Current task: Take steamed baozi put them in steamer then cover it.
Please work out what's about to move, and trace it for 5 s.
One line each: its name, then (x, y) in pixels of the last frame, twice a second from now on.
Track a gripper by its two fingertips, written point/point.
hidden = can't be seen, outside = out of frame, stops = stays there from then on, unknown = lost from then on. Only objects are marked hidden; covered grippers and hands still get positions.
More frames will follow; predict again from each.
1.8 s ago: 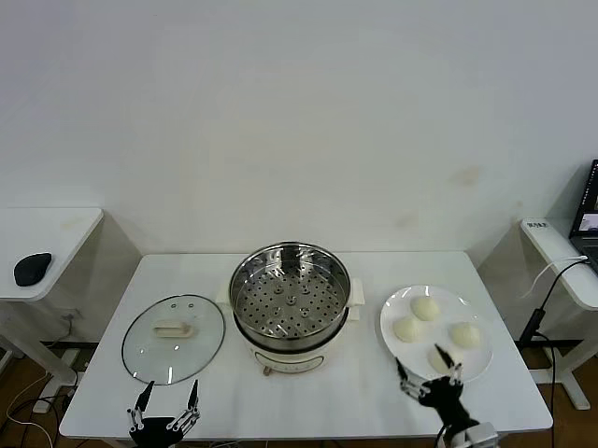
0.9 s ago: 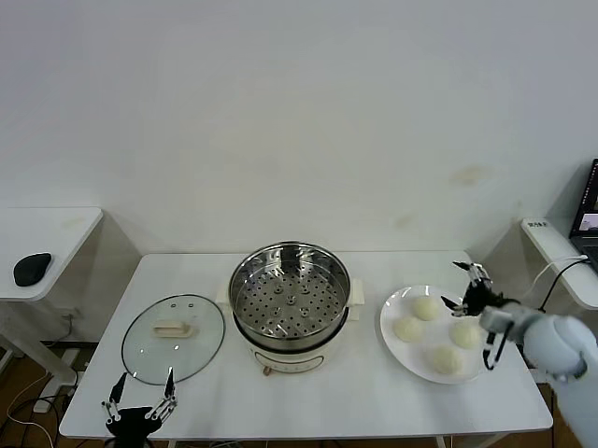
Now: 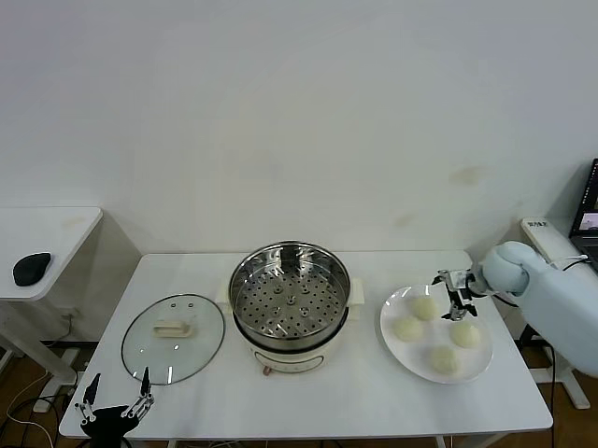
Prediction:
white baozi: (425, 308) (425, 308) (425, 307) (424, 299) (417, 265) (365, 231) (311, 250) (289, 261) (287, 266) (286, 271) (286, 271)
robot's left gripper: (98, 376)/(145, 370) (94, 375)/(142, 369) (93, 376)/(141, 370) (93, 374)/(141, 368) (103, 367)/(150, 363) (98, 360)/(146, 357) (87, 359)/(135, 355) (83, 360)/(133, 356) (82, 363)/(132, 358) (87, 355)/(137, 351) (100, 352)/(148, 350)
robot's right gripper: (431, 288)/(439, 319) (427, 292)/(435, 321) (424, 297)/(430, 319) (426, 289)/(432, 309) (405, 234)/(412, 257) (331, 222)/(344, 245) (283, 248)/(304, 264) (275, 258)/(298, 268) (273, 263)/(303, 272) (287, 235)/(316, 255) (369, 238)/(389, 270)

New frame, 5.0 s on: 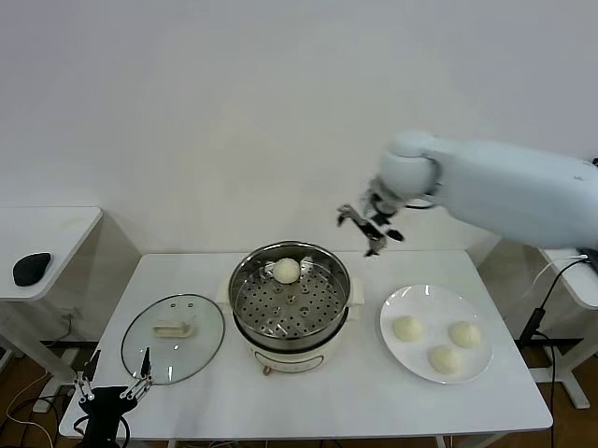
white baozi: (407, 329) (407, 329) (407, 329) (407, 329) (407, 329) (408, 325) (409, 301) (372, 284) (309, 280) (268, 282) (262, 292)
robot's left gripper: (100, 352)/(148, 350) (112, 352)/(158, 351) (112, 357)/(157, 355) (108, 358)/(154, 357) (109, 359)/(154, 357) (108, 360)/(154, 358) (109, 357)/(155, 356) (114, 353)/(160, 353) (107, 353)/(154, 352) stops
robot's right gripper: (369, 238)/(389, 270) (416, 283)/(429, 318) (420, 309)/(430, 343) (412, 310)/(420, 342) (405, 313)/(412, 344) (409, 315)/(414, 337) (412, 288)/(416, 311) (355, 239)/(359, 265) (288, 256)/(290, 282) (263, 277)/(264, 302) (264, 275)/(265, 309)

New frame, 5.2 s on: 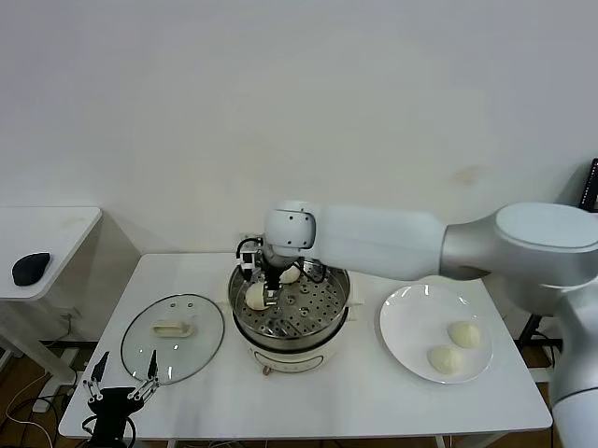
white baozi: (445, 359) (445, 359) (445, 359) (445, 359) (445, 359) (445, 358) (446, 357) (438, 326) (389, 265) (339, 271) (291, 295)
robot's left gripper: (108, 353)/(154, 352) (119, 352)/(165, 352) (131, 356)/(176, 357) (134, 361)/(179, 362) (134, 363)/(178, 364) (133, 362)/(177, 363) (132, 363)/(177, 364) (130, 359)/(175, 361) (126, 357)/(171, 358) (113, 363)/(160, 362) (106, 368)/(153, 366)
robot's right gripper: (272, 267)/(274, 302) (343, 263)/(352, 299) (413, 299)/(424, 336) (440, 331)/(451, 368) (448, 341)/(458, 378) (447, 342)/(455, 376) (446, 347)/(451, 372) (437, 309)/(440, 334) (382, 243)/(387, 268) (302, 261)/(314, 285) (273, 290)/(294, 307)

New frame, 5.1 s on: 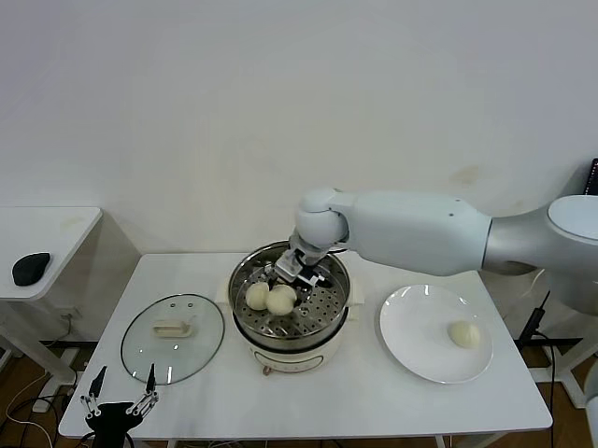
white baozi: (281, 300) (288, 314) (290, 317) stops
white baozi: (464, 334) (464, 334) (464, 334) (464, 334) (464, 334) (464, 334) (464, 333) (464, 332) (462, 317) (411, 272) (347, 252)
robot's left gripper: (105, 369)/(152, 366) (106, 370)/(152, 367) (107, 368)/(154, 366) (109, 361)/(156, 360) (121, 357)/(166, 357) (121, 359)/(167, 359) (120, 359)/(165, 358) (120, 361)/(165, 360) (119, 359)/(164, 358) (120, 354)/(164, 353) (113, 352)/(159, 351)
robot's right gripper: (274, 293)/(296, 309) (279, 308)/(304, 321) (274, 296)/(307, 314) (316, 259)/(338, 291) (407, 277)/(420, 312) (449, 302)/(460, 336) (460, 314)/(469, 346) (458, 320)/(465, 346) (454, 309)/(460, 332) (405, 258)/(411, 282) (339, 241)/(344, 266)

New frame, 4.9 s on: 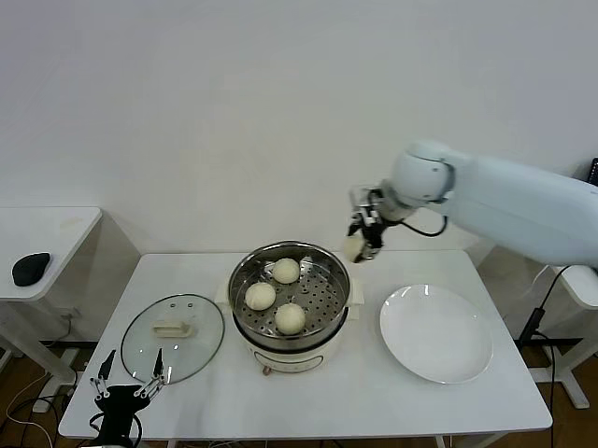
white baozi: (356, 247) (312, 270) (310, 281) (309, 287) stops
robot's left gripper: (114, 352)/(160, 351) (105, 352)/(151, 351) (104, 352)/(151, 350) (104, 352)/(151, 350) (105, 352)/(152, 351) (110, 362)/(156, 361) (107, 348)/(149, 360) (142, 335)/(160, 357) (161, 313)/(170, 335) (166, 305)/(171, 324) (168, 309)/(169, 315)
robot's right gripper: (351, 238)/(356, 263) (314, 260)/(318, 284) (309, 275)/(313, 298) (309, 261)/(312, 294) (327, 239)/(321, 274) (357, 214)/(332, 244) (473, 284)/(434, 293) (517, 343)/(474, 344) (534, 373)/(489, 370) (549, 384)/(502, 379) (551, 388)/(504, 383)

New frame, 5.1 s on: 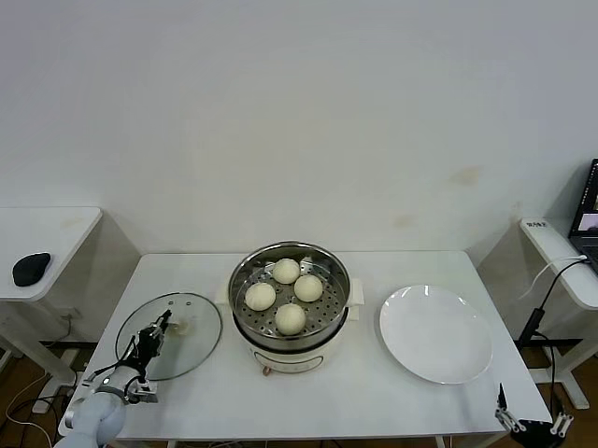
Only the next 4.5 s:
glass lid with cream handle: (169, 336) (159, 330) (132, 324) (163, 304) (220, 286) (254, 285) (283, 285) (286, 287) stops
robot's left gripper: (168, 310)/(169, 314) (160, 303)/(161, 305) (129, 292)/(130, 294) (144, 270)/(146, 272) (205, 252)/(206, 254) (257, 248)/(257, 250) (281, 249)/(281, 251) (285, 254)/(286, 256) (287, 257)/(288, 259) (289, 258)/(289, 261)
robot's right gripper: (550, 388)/(503, 384) (538, 384)/(492, 382) (518, 377)/(474, 379) (489, 370)/(448, 375) (469, 367)/(430, 374) (460, 371)/(422, 379) (461, 375)/(423, 383) (462, 378)/(423, 385) (458, 380)/(420, 388) (456, 381)/(418, 389)

